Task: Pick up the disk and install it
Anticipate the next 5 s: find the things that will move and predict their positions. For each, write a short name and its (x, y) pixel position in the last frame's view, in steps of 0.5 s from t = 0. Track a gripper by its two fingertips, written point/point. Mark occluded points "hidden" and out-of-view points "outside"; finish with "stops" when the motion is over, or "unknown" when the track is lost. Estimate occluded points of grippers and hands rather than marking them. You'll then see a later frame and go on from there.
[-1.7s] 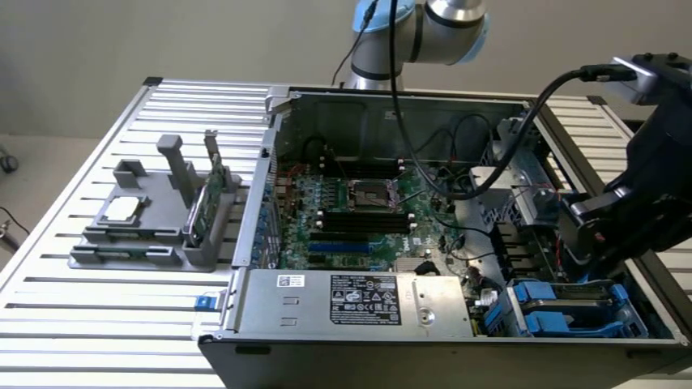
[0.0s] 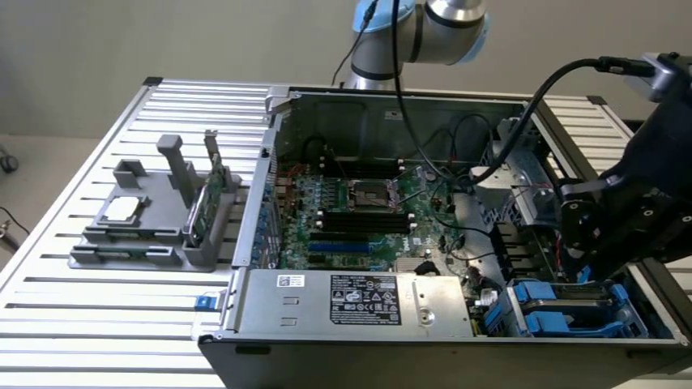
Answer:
black robot gripper: (569, 261)/(589, 277) (570, 261)/(590, 276) (571, 260)/(591, 276) (572, 259)/(591, 276) (572, 258)/(592, 275) (572, 257)/(593, 274) (572, 256)/(594, 273) (572, 255)/(597, 271) (572, 253)/(600, 268) (575, 250)/(604, 265) (578, 250)/(611, 262)

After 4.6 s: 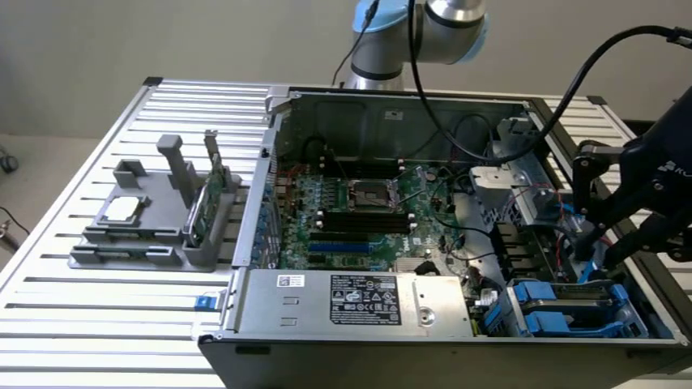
black robot gripper: (575, 250)/(604, 265) (578, 250)/(612, 262) (586, 247)/(620, 259) (596, 242)/(627, 257) (595, 246)/(625, 262) (594, 251)/(623, 267) (592, 254)/(618, 271) (590, 257)/(613, 275) (589, 259)/(611, 277) stops

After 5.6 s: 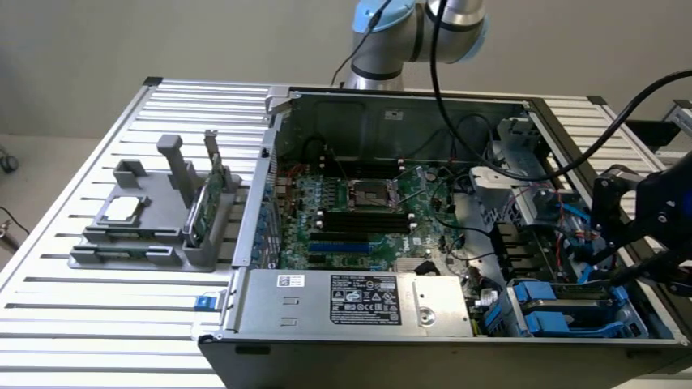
black robot gripper: (589, 263)/(611, 282) (590, 263)/(614, 285) (591, 263)/(620, 291) (597, 269)/(618, 290) (602, 276)/(616, 289) (601, 277)/(614, 290) (599, 277)/(614, 293) (596, 276)/(613, 294) (595, 273)/(611, 291) stops

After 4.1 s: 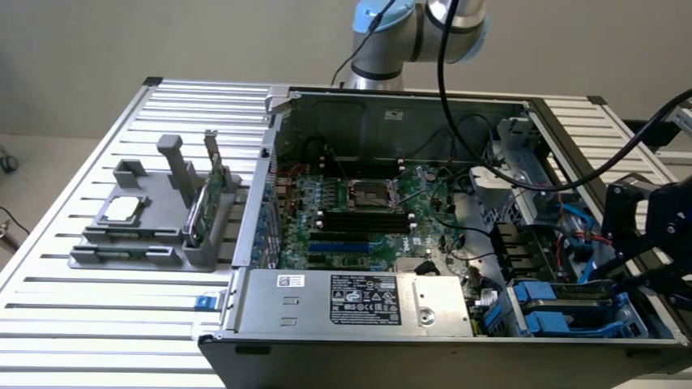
black robot gripper: (595, 272)/(611, 291) (593, 272)/(608, 291) (592, 271)/(606, 291) (591, 271)/(604, 291) (589, 271)/(601, 290) (586, 269)/(596, 289) (585, 269)/(594, 287) (585, 268)/(594, 286) (586, 269)/(594, 284) stops

